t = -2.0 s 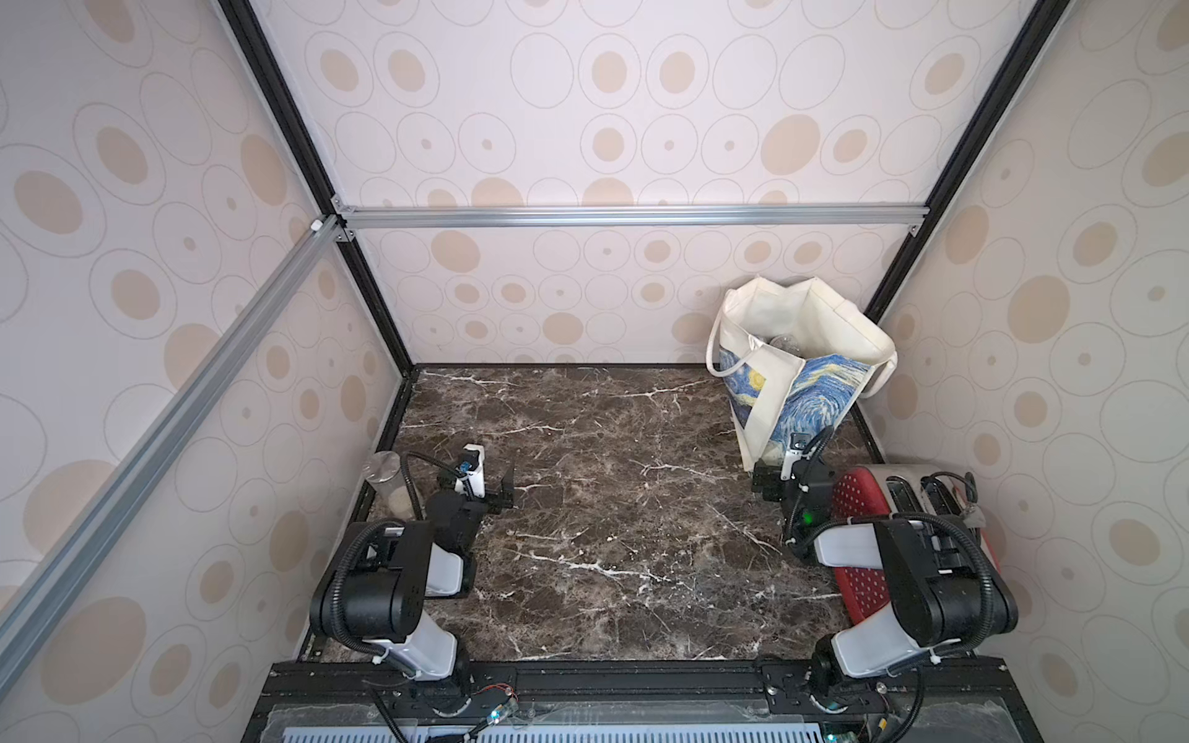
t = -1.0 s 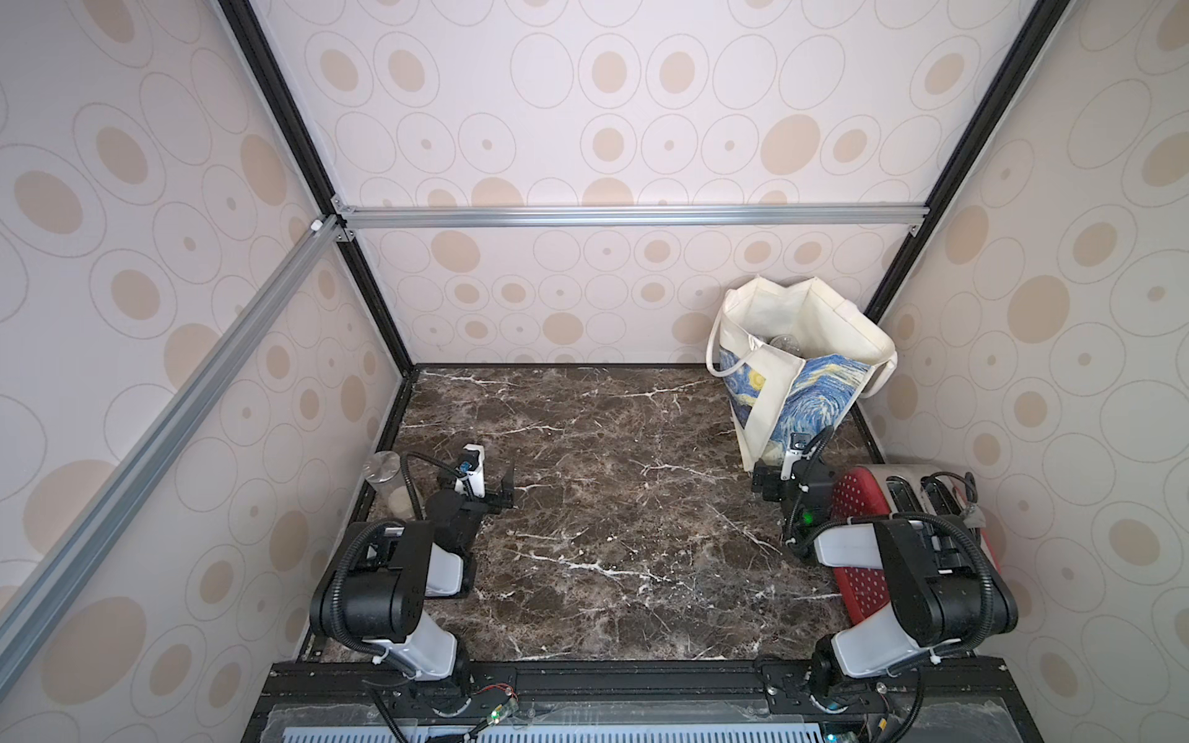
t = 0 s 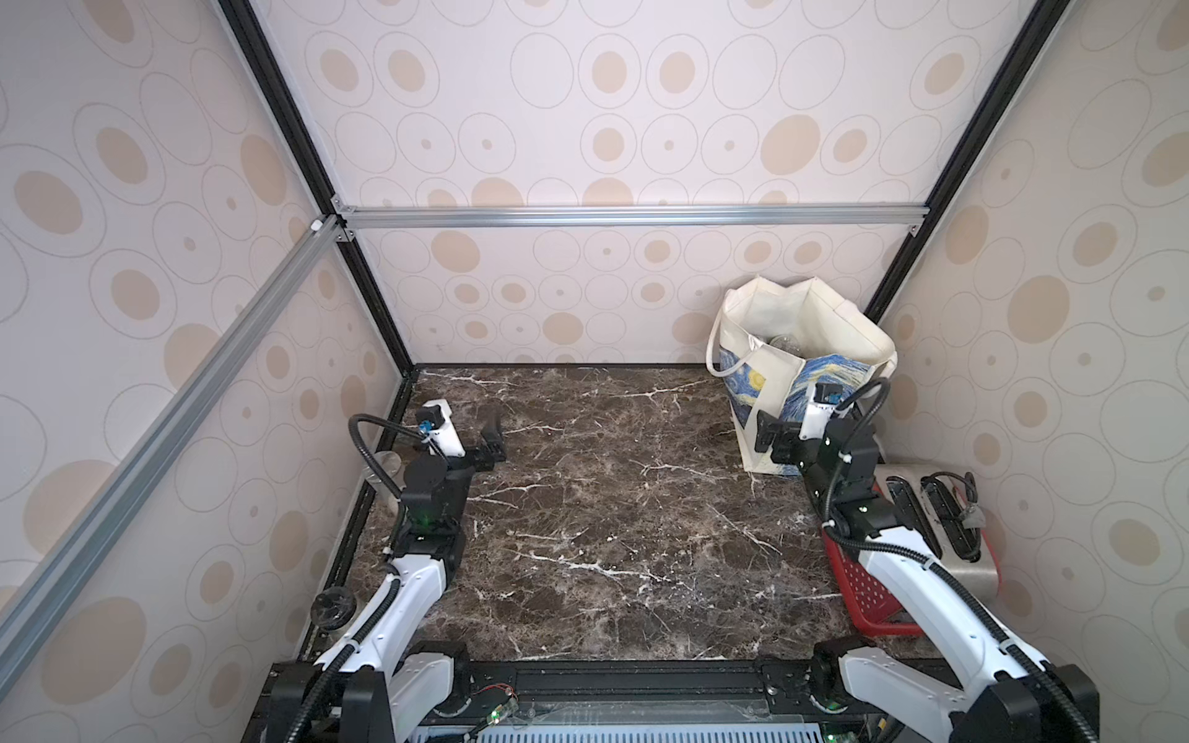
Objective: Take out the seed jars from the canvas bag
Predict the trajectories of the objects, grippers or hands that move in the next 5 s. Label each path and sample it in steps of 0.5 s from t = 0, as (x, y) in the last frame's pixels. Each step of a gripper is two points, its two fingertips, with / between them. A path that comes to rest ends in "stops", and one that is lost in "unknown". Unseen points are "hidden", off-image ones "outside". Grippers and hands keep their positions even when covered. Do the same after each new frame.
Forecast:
cream canvas bag with blue print: (795, 371) (795, 371) (795, 371) (795, 371) (795, 371) (795, 371) (793, 371) (775, 383) (722, 412) (691, 424) (689, 424)
left gripper: (496, 422)/(498, 440) (503, 414)/(507, 435) (550, 429)/(548, 453) (552, 429)/(550, 453) (550, 414)/(548, 438) (554, 412)/(552, 437) (556, 414)/(554, 438) (559, 415)/(557, 439) (571, 414)/(569, 439) (595, 413)/(595, 438) (637, 441)/(632, 465)
right gripper: (760, 416)/(758, 438) (778, 370)/(777, 392) (773, 377)/(771, 399) (780, 375)/(778, 398) (730, 392)/(734, 414) (784, 379)/(782, 399) (778, 381)/(778, 392) (745, 403)/(746, 414) (668, 428)/(672, 437) (631, 440)/(637, 450) (656, 447)/(664, 459)

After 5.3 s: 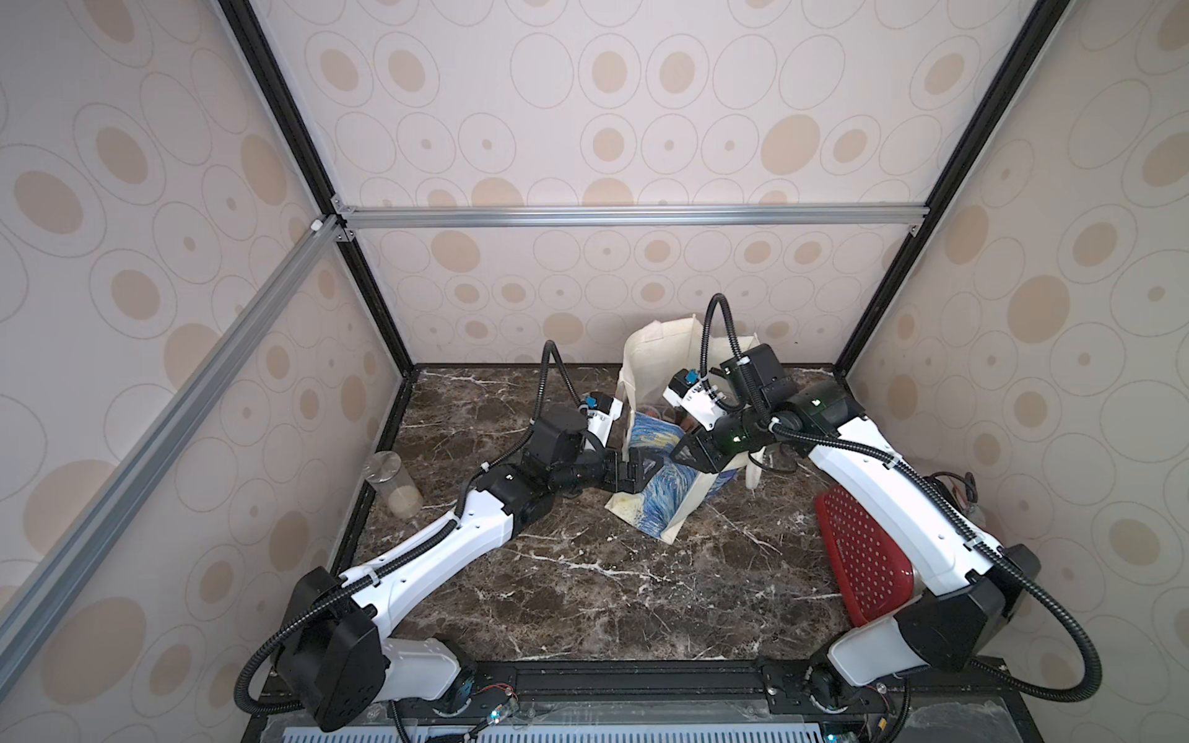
cream canvas bag with blue print: (687, 424) (675, 427) (668, 429) (661, 433) (657, 439) (657, 439) (663, 445) (669, 459) (670, 467) (664, 463) (658, 457)
left gripper: (661, 459)/(654, 481) (639, 433)/(634, 456) (627, 404)/(624, 427) (611, 392)/(609, 411) (607, 407)/(604, 424) (611, 407)/(608, 421) (612, 414)/(608, 426) (607, 430)/(603, 442) (603, 441)/(600, 452) stops
right gripper: (671, 451)/(680, 464) (636, 472)/(648, 484) (639, 478)/(652, 489) (600, 494)/(617, 507) (647, 462)/(658, 478) (656, 478)/(668, 494) (656, 493)/(668, 512) (652, 469)/(661, 492) (641, 437)/(647, 463) (632, 425)/(638, 451) (623, 425)/(630, 450)

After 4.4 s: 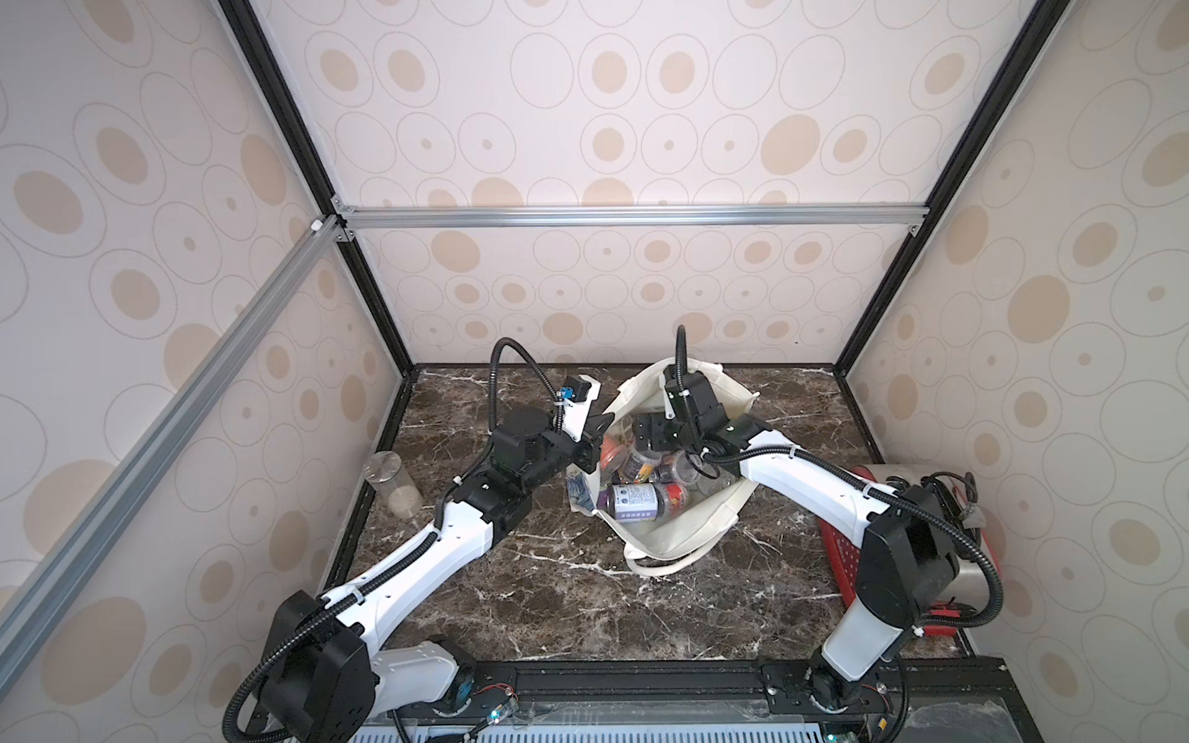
cream canvas bag with blue print: (665, 464) (659, 458) (653, 452) (648, 448) (645, 448) (643, 444) (645, 433) (648, 418) (651, 408) stops
clear seed jar with red label: (613, 450) (614, 447) (614, 444) (615, 442) (613, 442) (617, 438) (619, 436) (619, 435) (592, 466) (529, 540) (516, 564)
clear seed jar with orange label: (641, 466) (638, 464) (634, 462) (631, 460) (628, 459) (628, 457) hidden hidden hidden (639, 429) (639, 429)
left gripper: (602, 438)/(598, 450) (600, 439)/(596, 450) (598, 440)/(594, 451) (596, 440)/(592, 451) (593, 440)/(589, 451) (595, 436)/(592, 447) (600, 410)/(596, 422) (607, 370)/(602, 384) (594, 364)/(590, 383) (553, 414)/(551, 439) (540, 484)/(540, 505)
right gripper: (633, 425)/(639, 451) (625, 425)/(632, 450) (616, 424)/(624, 449) (608, 424)/(618, 448) (600, 429)/(613, 451) (605, 426)/(618, 447) (608, 430)/(622, 447) (609, 438)/(625, 450) (585, 468)/(600, 481) (529, 529)/(539, 552) (516, 552)/(522, 577)

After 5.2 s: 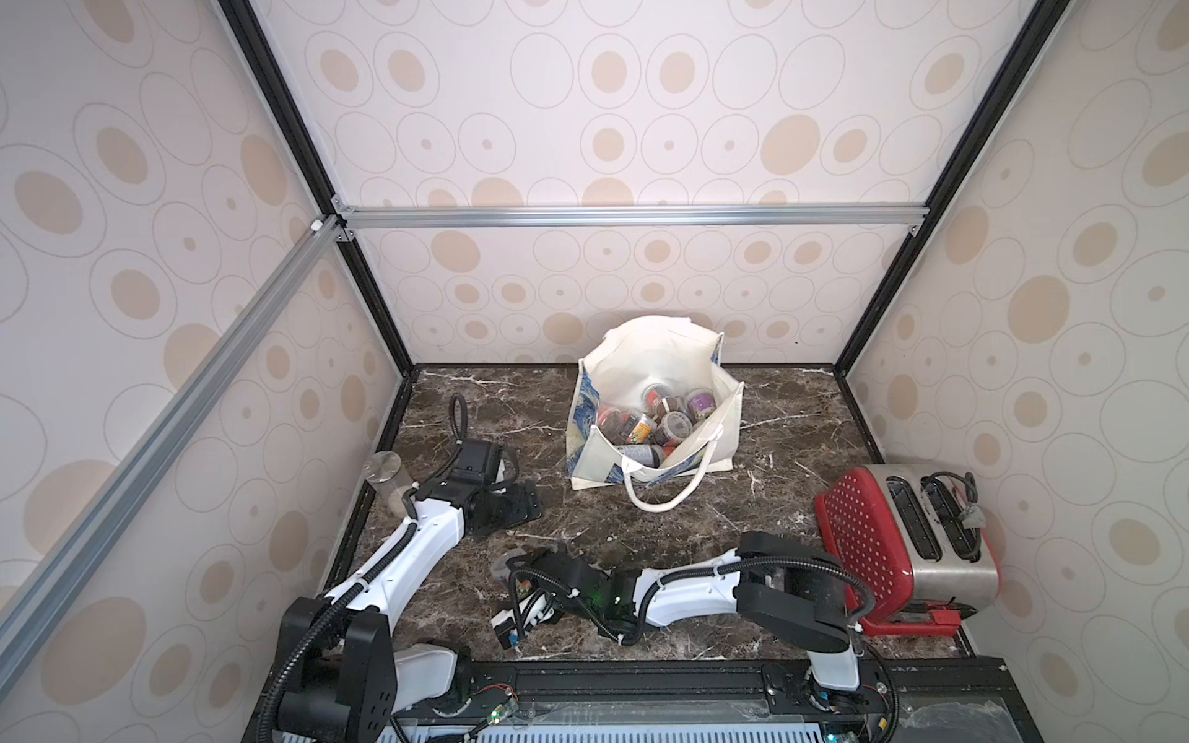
cream canvas bag with blue print: (654, 407) (654, 407) (654, 407) (654, 407) (654, 407) (657, 414) (660, 422) (657, 428) stops
clear seed jar with red label: (515, 568) (515, 574) (533, 594) stops
left gripper: (539, 492)/(539, 513) (533, 515)/(535, 533) (535, 511)/(537, 529) (556, 448)/(557, 470) (578, 385)/(578, 411) (599, 425)/(598, 447) (621, 466)/(619, 483) (613, 473)/(611, 490) (607, 476)/(605, 492) stops
right gripper: (515, 557)/(518, 581) (518, 563)/(517, 587) (533, 574)/(524, 602) (575, 508)/(580, 534) (617, 442)/(635, 466) (622, 436)/(636, 461) (628, 429)/(637, 455) (613, 441)/(628, 462) (610, 450)/(628, 467) stops

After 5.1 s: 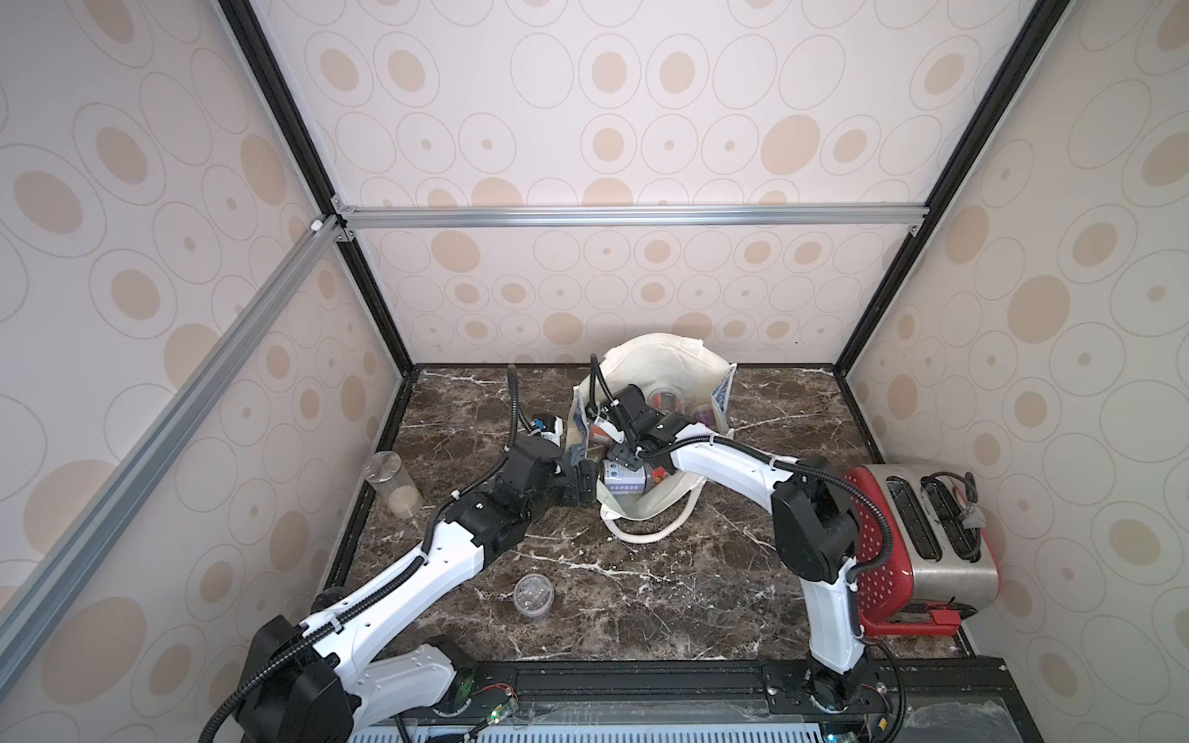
clear seed jar with orange label: hidden hidden hidden hidden hidden hidden (604, 424) (580, 506) (586, 564) (581, 573) (576, 585)
left gripper: (596, 476)/(594, 492) (595, 476)/(593, 492) (596, 475)/(594, 492) (596, 472)/(594, 488) (596, 468)/(594, 485) (595, 450)/(593, 468) (590, 408)/(590, 431) (577, 427)/(577, 451) (571, 456)/(571, 480) (572, 468)/(572, 488) (569, 466)/(569, 487)
right gripper: (606, 451)/(626, 466) (613, 451)/(632, 466) (615, 449)/(633, 466) (616, 446)/(633, 462) (616, 444)/(633, 459) (613, 436)/(627, 453) (602, 419)/(611, 442) (582, 495)/(584, 522) (588, 549)/(586, 577) (584, 558)/(578, 586) (581, 570)/(572, 600)

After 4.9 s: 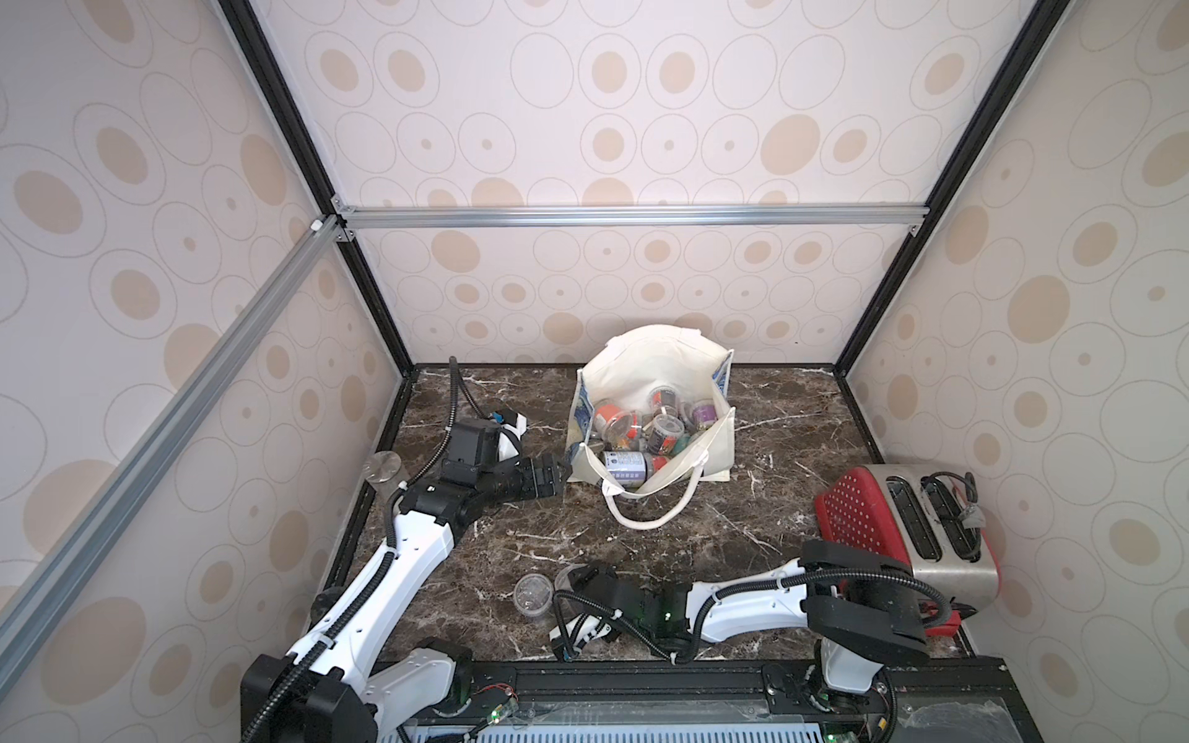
left gripper: (570, 466)/(570, 487) (565, 465)/(565, 487) (552, 460)/(553, 482) (537, 455)/(540, 477) (531, 445)/(535, 468) (549, 438)/(551, 460) (582, 435)/(582, 458) (602, 440)/(600, 463) (596, 447)/(592, 471) stops
right gripper: (580, 568)/(570, 598) (589, 575)/(581, 607) (618, 606)/(621, 629) (625, 612)/(635, 630) (599, 608)/(610, 623) (596, 559)/(610, 576) (619, 475)/(634, 497) (608, 437)/(617, 461) (600, 424)/(609, 448) stops

